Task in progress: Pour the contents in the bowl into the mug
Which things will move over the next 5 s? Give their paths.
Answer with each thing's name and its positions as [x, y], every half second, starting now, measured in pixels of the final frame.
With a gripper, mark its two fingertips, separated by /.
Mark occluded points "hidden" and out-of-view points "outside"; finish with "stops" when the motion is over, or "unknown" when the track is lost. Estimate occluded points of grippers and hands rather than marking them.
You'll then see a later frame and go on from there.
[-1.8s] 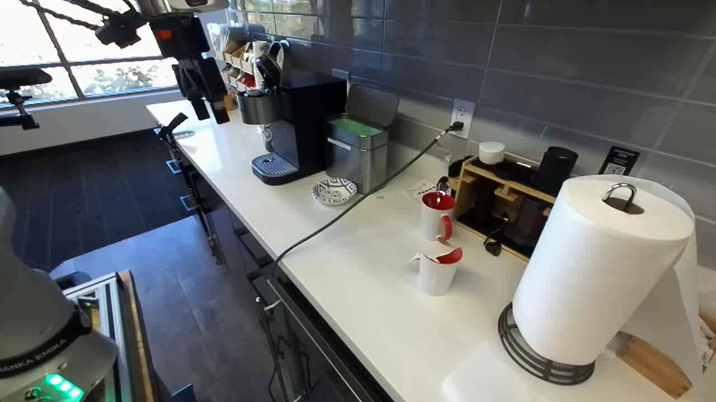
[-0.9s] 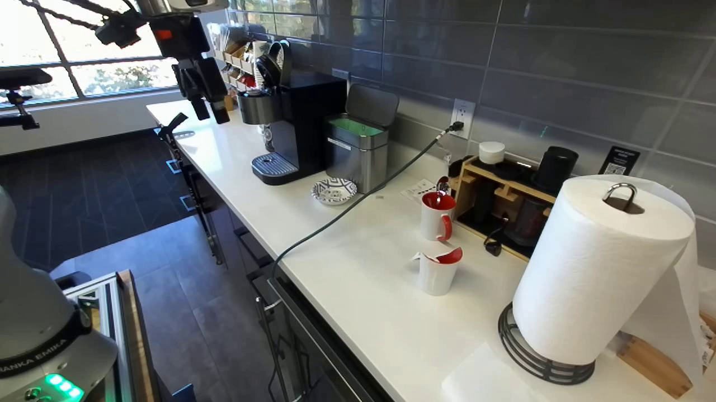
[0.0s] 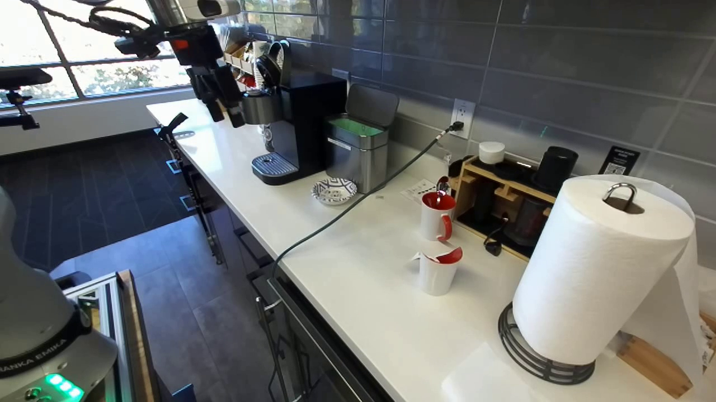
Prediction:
gripper: [240, 127]/[221, 122] [264, 145]/[245, 135] [266, 143]/[248, 132] [295, 158]/[287, 138] [304, 186]/[303, 166] [314, 198]/[316, 178] [315, 195]/[317, 174] [324, 204]/[328, 182] [329, 205]/[332, 189] [332, 200]/[333, 198] [333, 195]/[333, 194]

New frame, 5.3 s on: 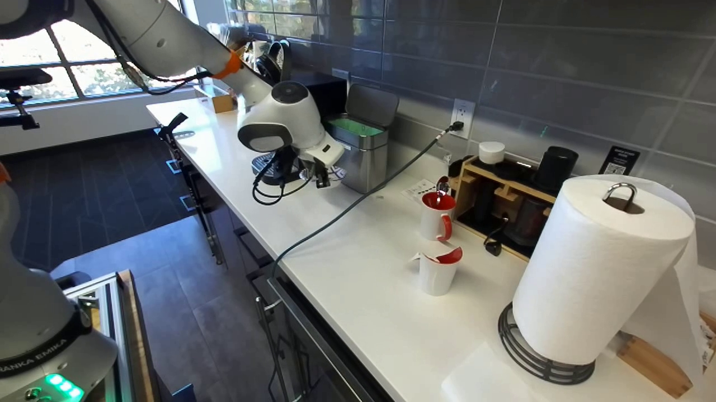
blue and white patterned paper bowl: [324, 173] [313, 161] [324, 162] [338, 167] [351, 172] [380, 204] [407, 237] [419, 255] [430, 261] [436, 232] [440, 213]
small white packets: hidden [312, 163] [324, 168] [338, 172] [350, 176] [379, 209] [406, 242] [419, 261] [429, 268] [432, 250] hidden
gripper: [326, 185]/[326, 185] [310, 171]/[310, 170] [315, 173]/[315, 172] [322, 189]/[322, 188] [331, 188]/[331, 187] [363, 215]/[364, 214] [380, 271]/[381, 270] [390, 293]/[391, 292] [394, 277]/[395, 275] [404, 245]/[405, 244] [408, 222]/[409, 221]

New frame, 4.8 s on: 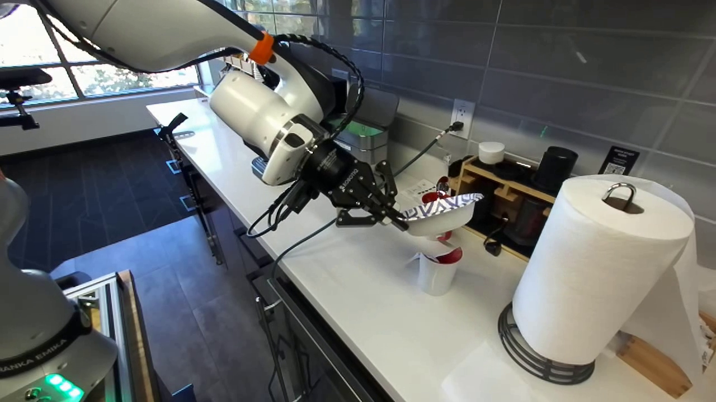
blue and white patterned paper bowl: [441, 214] [438, 210] [447, 200] [458, 190] [457, 185] [456, 187] [464, 186] [450, 184] [441, 188] [446, 183] [465, 188]
gripper: [408, 226]/[409, 224] [409, 219]/[409, 218] [414, 208]/[415, 207] [433, 197]/[433, 196] [434, 188]/[434, 188] [434, 189]/[435, 189] [442, 185]/[443, 185] [432, 180]/[433, 180] [423, 185]/[423, 184] [426, 182]/[426, 182] [443, 174]/[444, 174]

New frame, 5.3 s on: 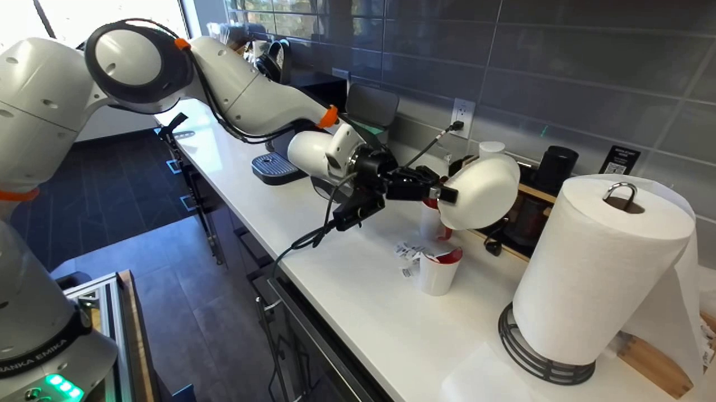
blue and white patterned paper bowl: [479, 192] [496, 226] [484, 240] [440, 253] [414, 259] [389, 266] [380, 274] [375, 283] [376, 286] [381, 287] [385, 287]
gripper: [457, 194]/[457, 194] [468, 233]/[469, 232] [457, 251]/[457, 249] [424, 268]/[424, 266] [381, 291]/[381, 290] [372, 287]/[373, 286] [373, 288]/[374, 286] [357, 310]/[357, 309] [361, 304]/[361, 303] [369, 306]/[369, 305] [372, 308]/[372, 306]

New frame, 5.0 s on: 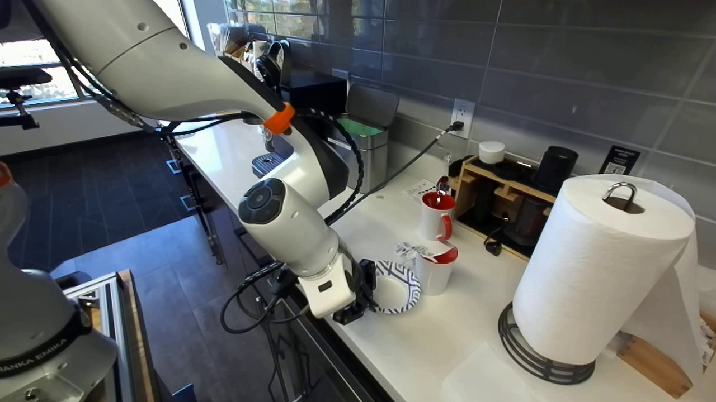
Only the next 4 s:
blue and white patterned paper bowl: [385, 287] [389, 285] [401, 281] [421, 275] [442, 269] [449, 274] [437, 286] [420, 299] [420, 299]
broken white mug with red interior: [434, 270] [438, 269] [449, 267] [466, 265] [485, 263] stops
gripper: [372, 308]/[372, 306] [376, 306]/[376, 305] [389, 299]/[390, 298] [404, 295]/[405, 294] [425, 286]/[426, 285] [432, 287]/[432, 286] [424, 314]/[424, 313] [394, 318]/[400, 307] [378, 328]/[396, 292]

